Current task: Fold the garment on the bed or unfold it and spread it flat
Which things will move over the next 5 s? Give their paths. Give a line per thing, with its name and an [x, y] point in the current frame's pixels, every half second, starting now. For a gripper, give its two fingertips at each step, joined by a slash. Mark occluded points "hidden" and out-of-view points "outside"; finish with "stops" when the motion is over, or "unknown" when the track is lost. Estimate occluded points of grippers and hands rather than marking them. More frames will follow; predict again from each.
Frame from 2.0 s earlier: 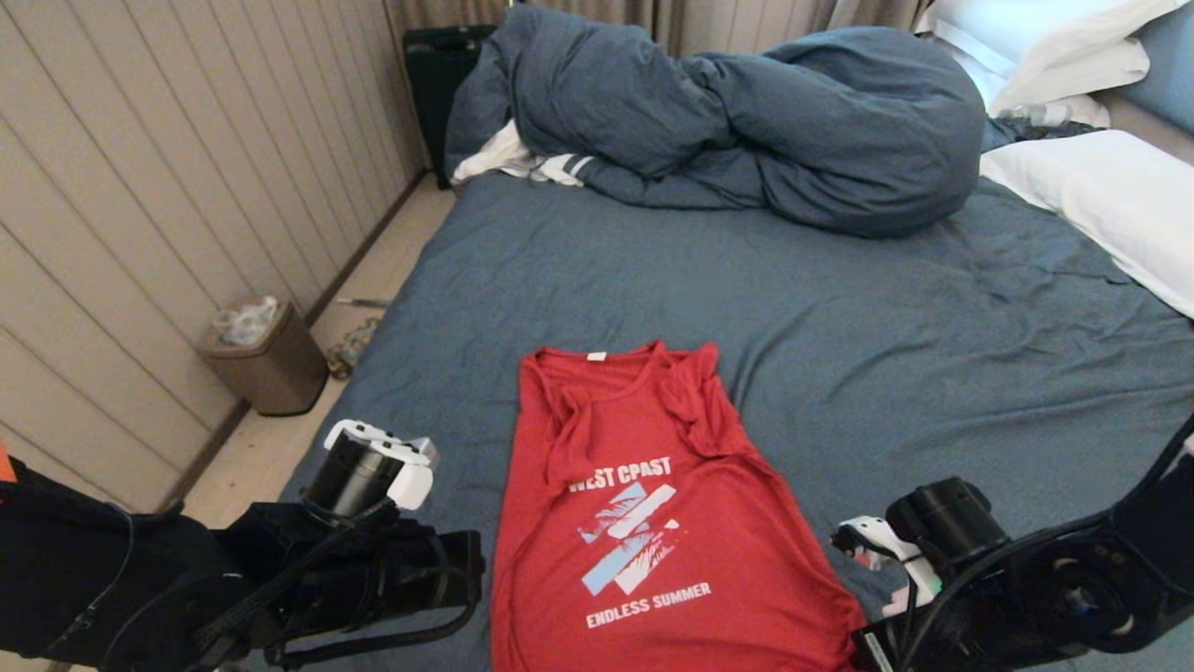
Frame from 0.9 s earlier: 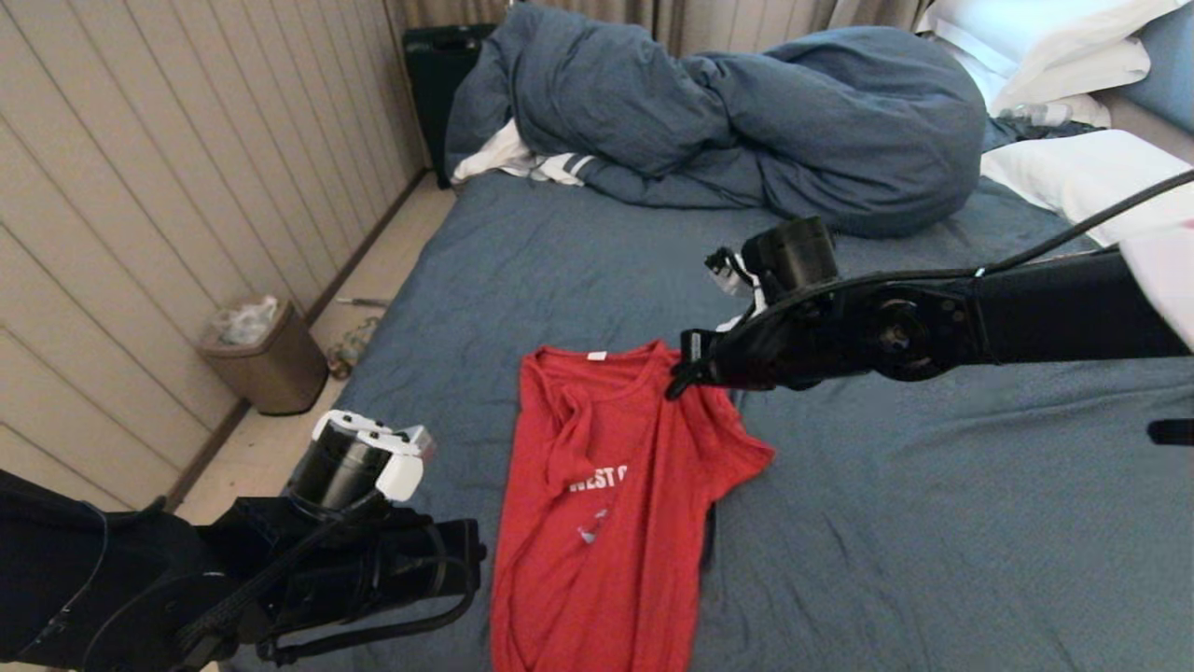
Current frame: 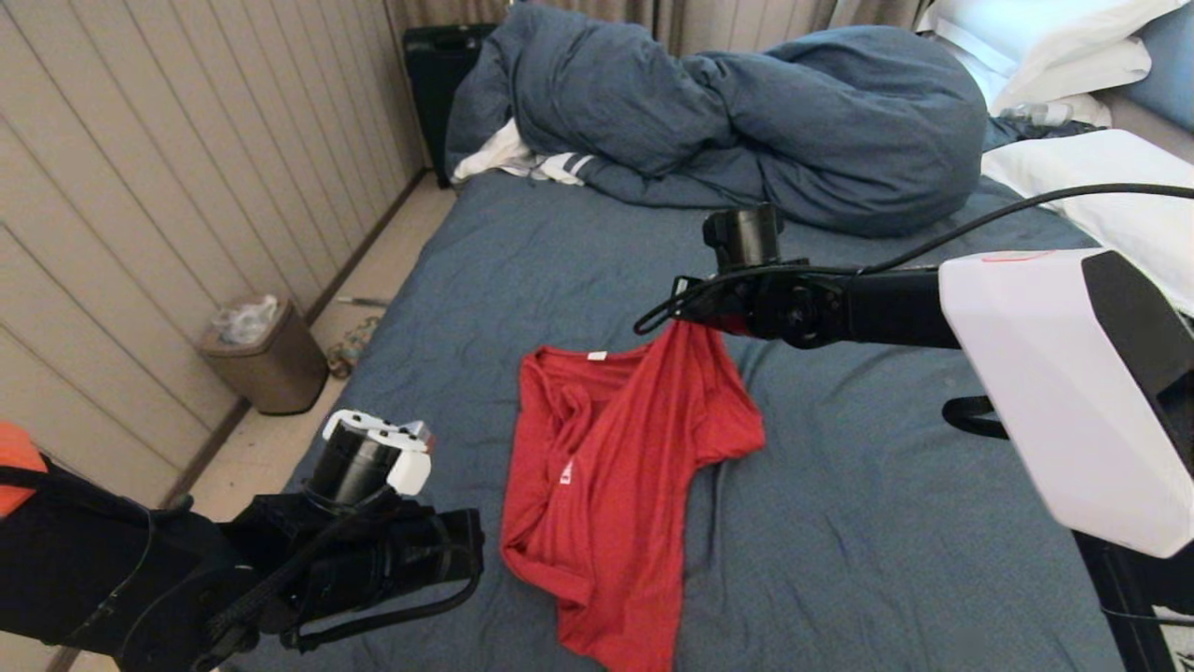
red T-shirt: [619, 482] [619, 485] [619, 485] [619, 485] [619, 485] [619, 485] [619, 485] [621, 481] [619, 476] [625, 488] [641, 511]
robot's left gripper: [478, 538]/[479, 537] [499, 563]/[501, 563] outside outside [549, 648]/[645, 640] [554, 621]/[646, 609] [587, 608]/[640, 601] [603, 617]/[606, 617] [558, 656]/[562, 656] [529, 667]/[533, 667] [518, 665]/[521, 665]
robot's right gripper: [687, 299]/[689, 299] [683, 310]/[685, 310] [684, 311]/[686, 312] [685, 307]/[687, 307] [686, 302]/[688, 302] [686, 301]/[688, 301] [687, 300]/[689, 300] [687, 300]/[689, 300] [717, 347]/[720, 347] [774, 437]/[776, 437] [809, 500]/[812, 500]

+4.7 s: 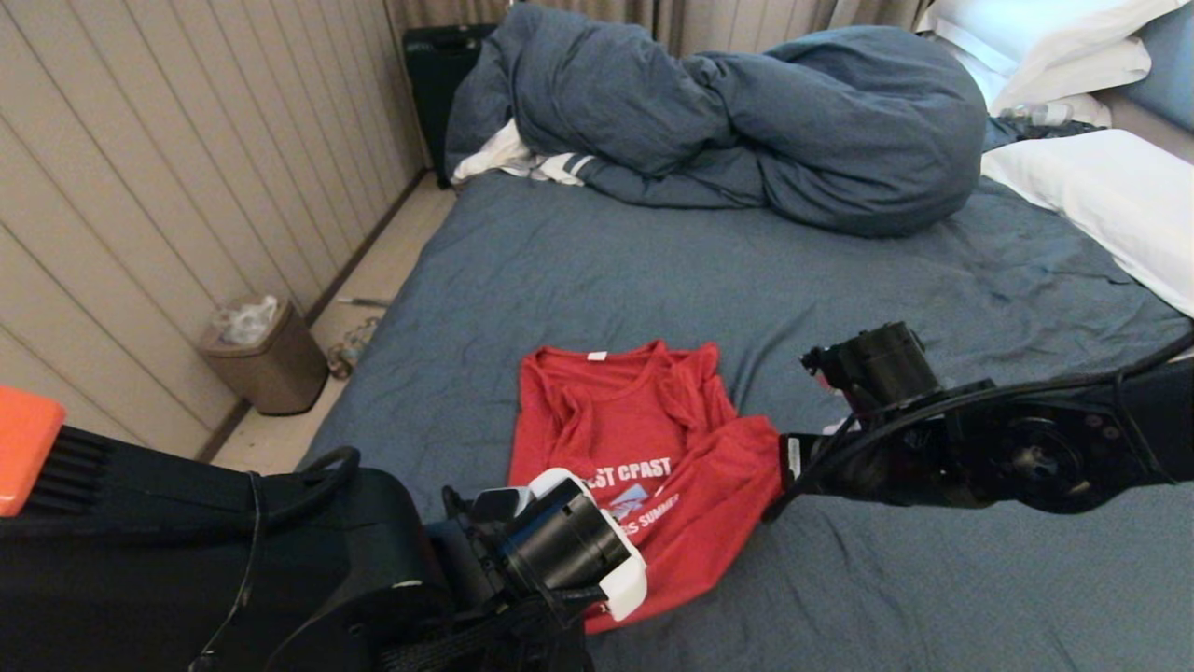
red T-shirt: [631, 498] [650, 521] [663, 537] [668, 541] [670, 541] [665, 547] [662, 561] [653, 553] [631, 527] [622, 518] [627, 513]
robot's left gripper: [531, 652]/[535, 652] outside outside outside outside outside outside outside [427, 582]/[431, 582] [447, 527]/[450, 526] [468, 497]/[471, 496]
robot's right gripper: [791, 468]/[793, 468] [836, 541]/[839, 541] [889, 606]/[892, 605] [911, 645]/[914, 644] [884, 556]/[887, 556] [913, 635]/[917, 634] outside [916, 635]/[919, 634] [847, 514]/[850, 514] [773, 473]/[776, 473] [753, 447]/[755, 447]

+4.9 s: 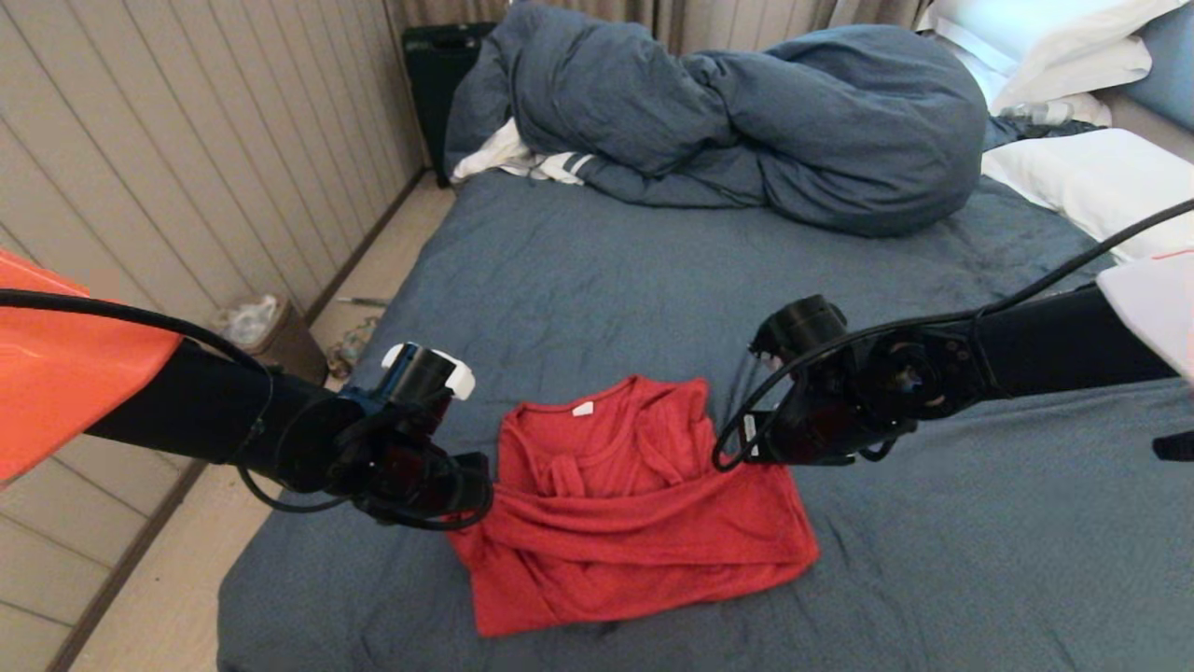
robot's left gripper: [466, 500]/[469, 500] [456, 495]/[482, 490] [416, 519]/[479, 506] [379, 531]/[447, 514] [429, 547]/[430, 547] [433, 563]/[434, 562] [433, 564]/[434, 564] [433, 566]/[435, 565] [432, 557]/[434, 557] [424, 540]/[426, 540] [424, 538]/[425, 537]
robot's right gripper: [756, 454]/[759, 454] [731, 436]/[761, 436] [731, 431]/[792, 432] [763, 463]/[821, 464] [800, 517]/[803, 517] [766, 527]/[798, 525] [745, 529]/[802, 525] [771, 525]/[774, 525] [742, 445]/[745, 444] [693, 326]/[696, 327] [688, 328]/[690, 328]

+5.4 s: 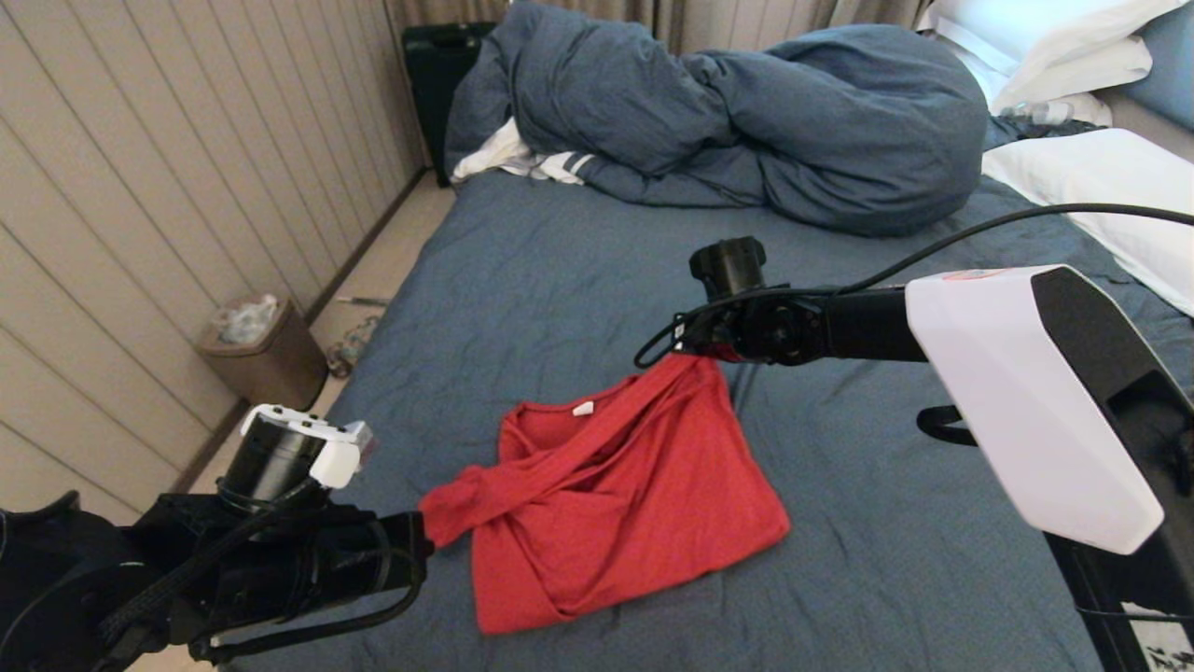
robot's left gripper: [427, 546]/[428, 546] [452, 550]/[454, 550] [449, 515]/[500, 511] [411, 492]/[477, 482] [395, 499]/[467, 486] [423, 505]/[465, 499] [449, 487]/[450, 487] [447, 438]/[448, 438] [449, 409]/[450, 409] [436, 420]/[459, 415] [398, 415]/[452, 401]
robot's right gripper: [694, 333]/[696, 333] [703, 328]/[705, 328] [702, 326]/[704, 327] [701, 327]/[704, 327] [700, 329]/[702, 329] [700, 330]/[702, 330] [701, 331]/[703, 331] [701, 321]/[704, 322] [702, 309]/[704, 309] [689, 313]/[716, 316] [683, 303]/[735, 309]

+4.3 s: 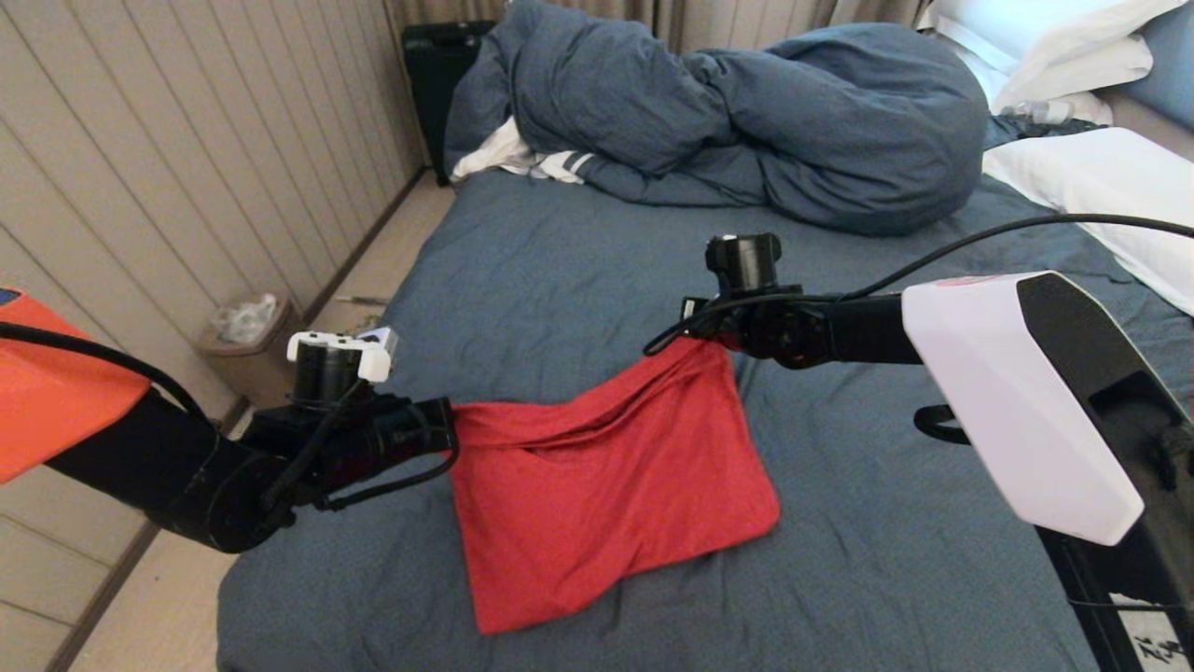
robot's left gripper: [446, 415]/[451, 414] [414, 418]/[461, 407] [374, 412]/[438, 394] [398, 435]/[443, 425] [497, 443]/[498, 443] [524, 425]/[525, 425] [544, 426]/[544, 426] [575, 448]/[576, 448] [581, 443]/[582, 443] [561, 422]/[562, 422] [535, 366]/[536, 365]
robot's right gripper: [696, 312]/[708, 313] [682, 307]/[729, 312] [681, 298]/[741, 305] [695, 315]/[733, 316] [713, 320]/[715, 320] stops

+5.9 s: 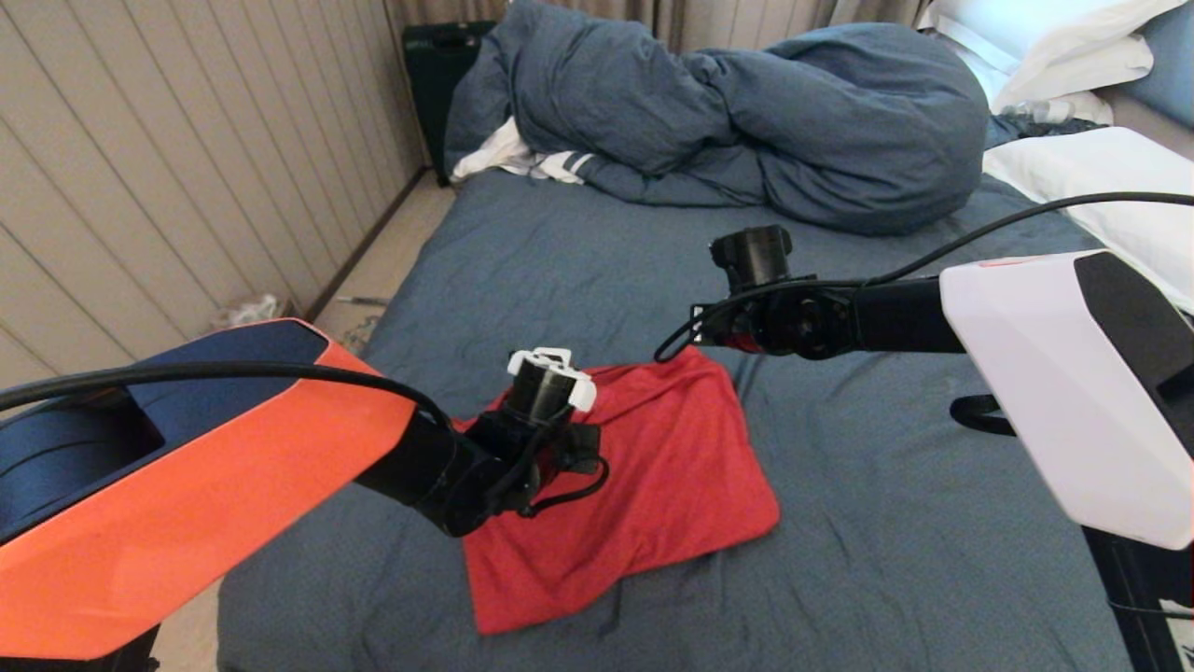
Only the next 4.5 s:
robot's left gripper: [568, 429]/[569, 429] [569, 442]/[571, 442] [551, 428]/[552, 428] [539, 390]/[540, 390] [503, 344]/[504, 344] [493, 401]/[494, 401] [477, 442]/[479, 442] [492, 471]/[494, 471] [506, 462]/[507, 462] [486, 447]/[487, 447]
robot's right gripper: [711, 321]/[713, 321] [710, 324]/[712, 324] [709, 323]/[712, 323] [709, 324]/[711, 324] [707, 328]/[709, 328] [707, 328]/[709, 328] [703, 331]/[705, 331] [699, 340]/[701, 340] [694, 345]/[696, 345] [690, 350]/[692, 350]

